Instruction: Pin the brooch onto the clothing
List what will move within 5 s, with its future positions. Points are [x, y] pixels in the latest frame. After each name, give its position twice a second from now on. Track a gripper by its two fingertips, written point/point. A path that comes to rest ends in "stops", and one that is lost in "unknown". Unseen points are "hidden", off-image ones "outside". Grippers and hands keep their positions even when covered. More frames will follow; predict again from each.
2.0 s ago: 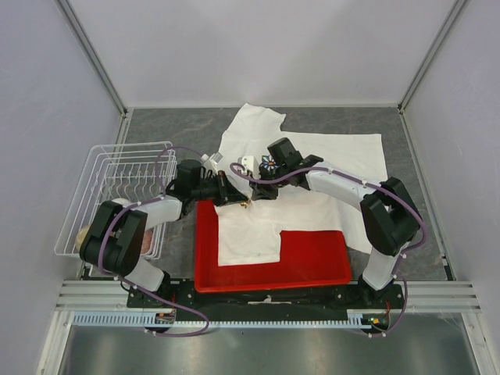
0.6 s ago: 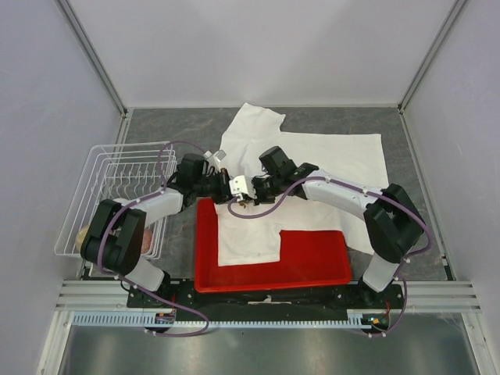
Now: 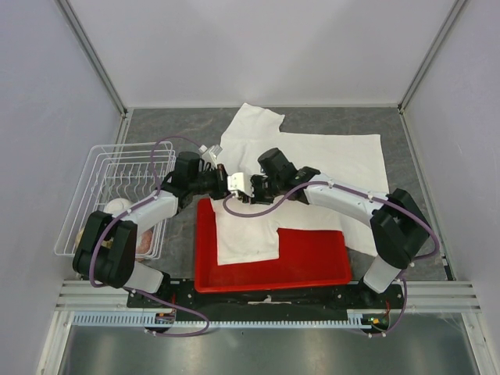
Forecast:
robot's right gripper: [250, 200]/[249, 193] [253, 190]/[257, 178] [248, 189]/[251, 181] [247, 186]/[247, 186] [246, 195]/[246, 195] [260, 187]/[263, 180] [255, 185]/[261, 182] [249, 179]/[253, 179] [248, 180]/[253, 181] stops

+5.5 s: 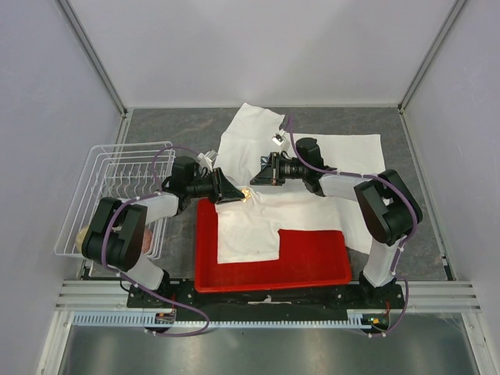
robot's right gripper: [251, 182]/[251, 182] [253, 182]/[253, 182] [250, 185]/[250, 185] [246, 196]/[246, 196] [242, 209]/[244, 205] [239, 187]/[243, 178] [248, 184]/[253, 180] [248, 192]/[252, 188] stops

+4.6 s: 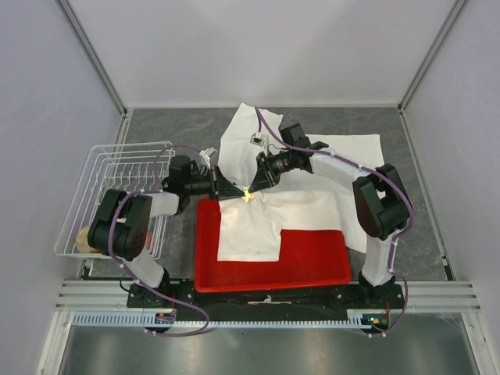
robot's right gripper: [250, 190]/[250, 189] [250, 190]/[250, 189] [250, 192]/[251, 191] [250, 191]/[250, 190] [249, 191]/[249, 190] [249, 191]/[250, 189] [248, 193]/[249, 190] [247, 191]/[248, 190] [247, 191]/[248, 189] [248, 187]/[252, 181] [257, 189]/[259, 175]

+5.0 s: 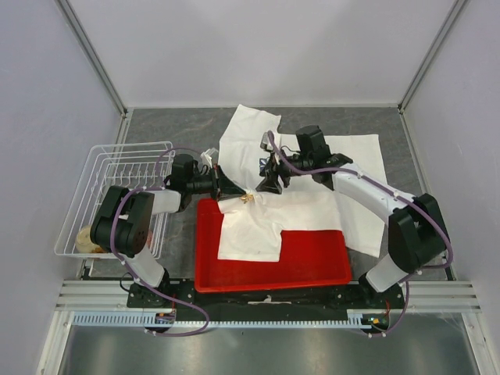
robot's left gripper: [245, 193]/[245, 193] [245, 194]/[245, 194] [245, 194]/[245, 194] [245, 194]/[245, 194] [244, 193]/[244, 193] [236, 193]/[239, 188] [222, 186]/[226, 189] [233, 222]/[233, 236] [234, 232]/[233, 242] [225, 243]/[223, 249] [226, 243]/[222, 252]
robot's right gripper: [256, 189]/[259, 175] [247, 211]/[246, 196] [245, 205]/[245, 195] [247, 210]/[247, 200] [246, 201]/[246, 201] [250, 196]/[250, 196] [252, 190]/[252, 190] [254, 184]/[260, 179] [265, 175]/[273, 170] [274, 174]/[280, 170] [274, 175]/[280, 170]

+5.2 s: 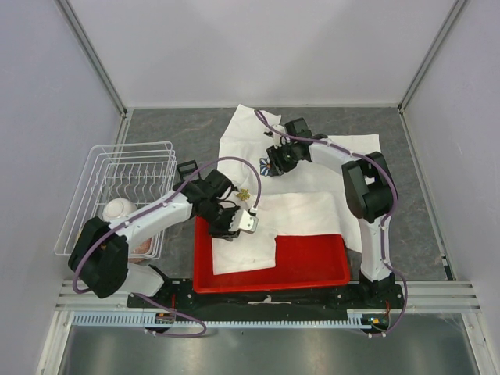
robot's left gripper: [235, 231]/[232, 240] [235, 234]/[234, 241] [232, 247]/[231, 249] [230, 251]/[230, 253] [233, 248]/[231, 256] [241, 171]/[243, 179] [226, 163]/[230, 166] [223, 169]/[227, 172] [216, 168]/[221, 171] [214, 148]/[229, 157] [195, 108]/[218, 118]
robot's right gripper: [271, 175]/[277, 171] [248, 164]/[254, 162] [247, 161]/[253, 159] [249, 157]/[256, 154] [245, 160]/[255, 156] [273, 131]/[286, 123] [353, 187]/[370, 184] [366, 213]/[382, 208] [370, 212]/[386, 207] [367, 179]/[390, 172] [365, 128]/[391, 123]

